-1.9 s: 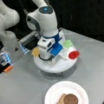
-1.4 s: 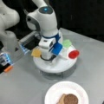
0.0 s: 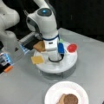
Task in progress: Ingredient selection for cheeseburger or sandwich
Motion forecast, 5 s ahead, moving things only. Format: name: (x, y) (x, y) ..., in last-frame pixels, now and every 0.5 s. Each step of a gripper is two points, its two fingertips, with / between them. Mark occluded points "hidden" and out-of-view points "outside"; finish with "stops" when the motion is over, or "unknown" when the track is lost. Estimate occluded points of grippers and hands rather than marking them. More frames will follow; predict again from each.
yellow cheese slice: (38, 60) (38, 61) (39, 62) (39, 63) (40, 64) stops
red tomato slice: (72, 48) (71, 47) (70, 46) (70, 45) (69, 45) stops
brown bread slice: (41, 46) (40, 47) (39, 48) (39, 49) (38, 50) stops
gripper: (56, 60)/(56, 51) (56, 60)/(56, 51) (57, 60)/(55, 51) (58, 60)/(54, 51) (59, 60)/(54, 51) (59, 60)/(54, 51) (58, 59)/(53, 51) (57, 58)/(52, 49) (56, 57)/(53, 48) (54, 54)/(51, 45) (49, 55)/(48, 45)

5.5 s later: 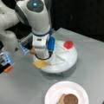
gripper: (45, 54)/(47, 43) (41, 53)/(46, 41) (36, 55)/(43, 43) (31, 57)/(39, 45) (26, 65)/(33, 52) (27, 70)/(33, 56) (28, 72)/(33, 58) (27, 74)/(32, 61) (28, 73)/(33, 60) (30, 71)/(34, 59) (32, 70)/(36, 58)

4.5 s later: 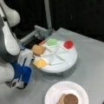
gripper: (30, 71)/(34, 59) (32, 70)/(36, 58) (34, 69)/(38, 58) (38, 69)/(41, 57) (38, 68)/(42, 56) (39, 68)/(42, 56) (38, 68)/(42, 56) (37, 68)/(41, 56) (37, 69)/(40, 57) (37, 68)/(40, 56) (37, 67)/(40, 56)

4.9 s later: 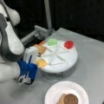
yellow cheese slice: (40, 64) (40, 63) (40, 63) (41, 63) (41, 62) (41, 61) (40, 60) (39, 58) (38, 57) (46, 58) (54, 61)
gripper: (37, 67)/(40, 56) (37, 67)/(40, 56) (37, 67)/(40, 55) (37, 65)/(40, 57) (39, 62)/(39, 61) (39, 62)/(39, 61) (38, 61)/(38, 60) (37, 58)/(37, 57) (36, 57)/(36, 56) (43, 57)/(43, 57) (51, 60)/(51, 59)

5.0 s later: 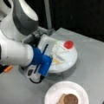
yellow cheese slice: (54, 61) (58, 71) (62, 81) (65, 89) (66, 93) (68, 96) (69, 98) (69, 100) (69, 101) (69, 101) (69, 100)
gripper: (51, 60)/(51, 59) (53, 68)/(54, 67) (59, 84)/(59, 83) (61, 89)/(61, 88) (62, 93)/(63, 92) (64, 95)/(64, 94) (65, 97)/(66, 96) (65, 100)/(66, 99) (65, 100)/(65, 100) (65, 100)/(65, 100) (63, 102)/(66, 97)

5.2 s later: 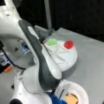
gripper: outside/(67, 96) outside/(68, 93) outside/(64, 91) (54, 96)/(63, 80) (54, 77)/(63, 63) (48, 62)/(58, 51) (47, 53)/(57, 43) (53, 51)/(63, 42) (51, 54)/(61, 46) (50, 54)/(60, 47) (50, 55)/(60, 49)

